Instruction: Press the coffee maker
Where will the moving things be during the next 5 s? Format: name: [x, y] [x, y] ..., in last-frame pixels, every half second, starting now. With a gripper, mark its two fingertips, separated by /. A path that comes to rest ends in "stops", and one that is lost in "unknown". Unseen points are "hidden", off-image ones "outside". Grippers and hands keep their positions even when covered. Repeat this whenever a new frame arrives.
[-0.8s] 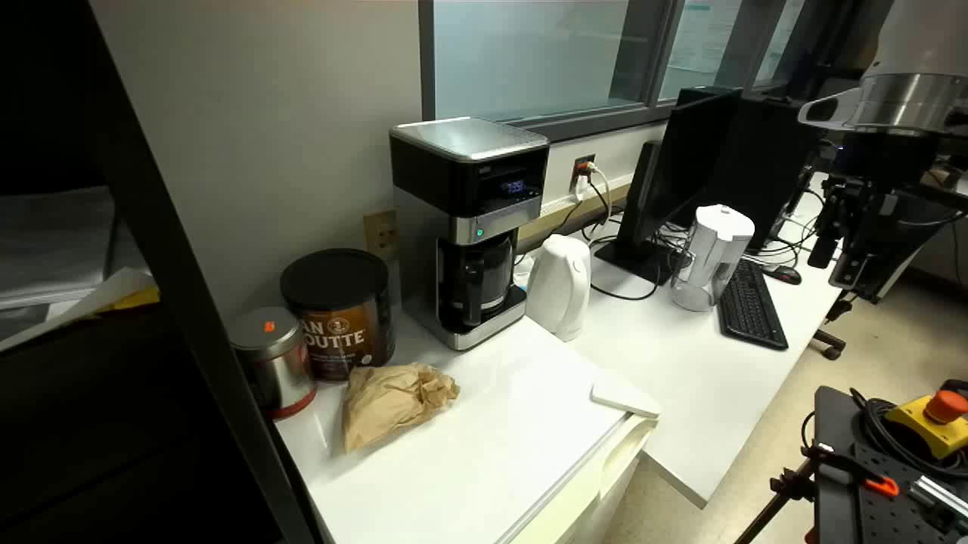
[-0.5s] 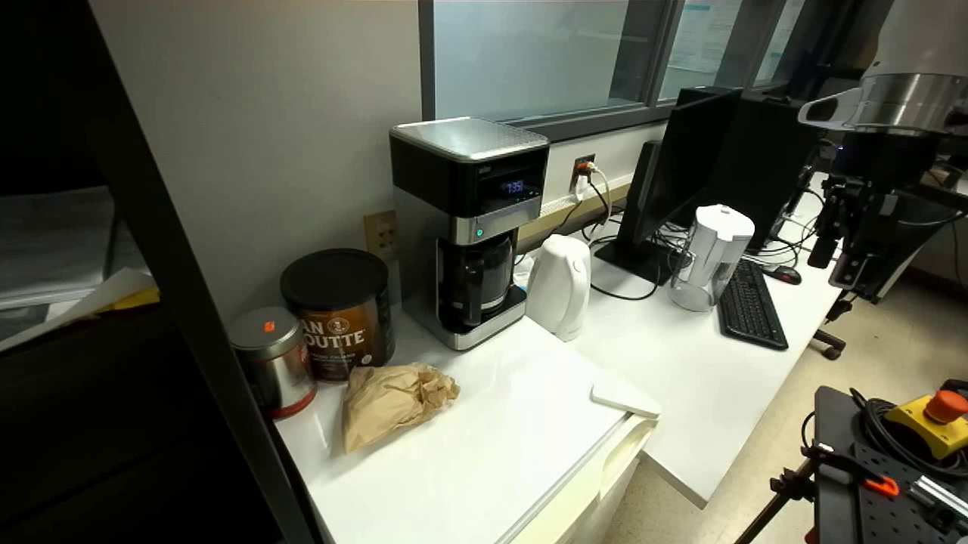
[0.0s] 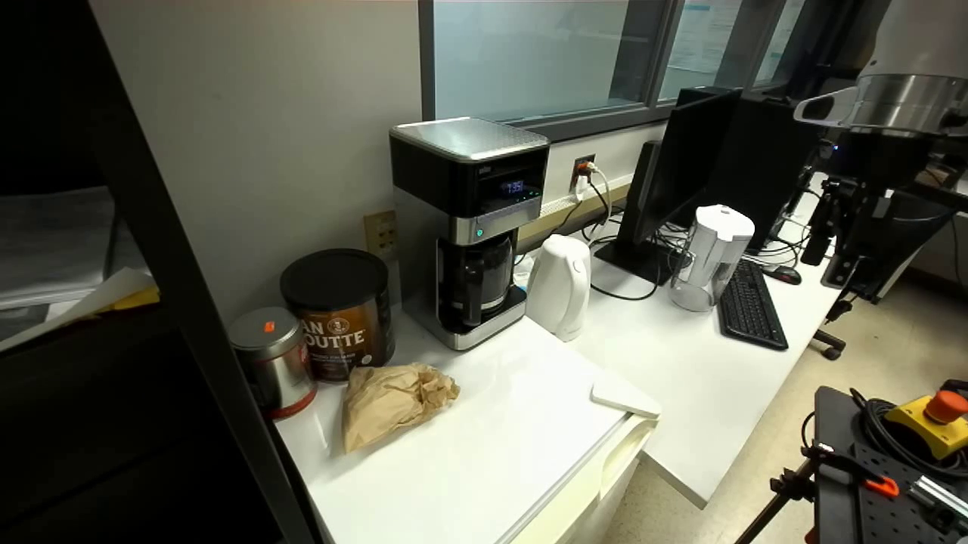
black robot gripper: [808, 263]/[832, 286] [749, 253]/[764, 284] [695, 244]/[704, 265] [640, 235]/[645, 245] [607, 226]/[611, 234] [575, 217]/[579, 224] [543, 209]/[548, 215] [536, 203]/[540, 208] [530, 200]/[535, 204] [537, 214]/[542, 218] [552, 222]/[555, 228]

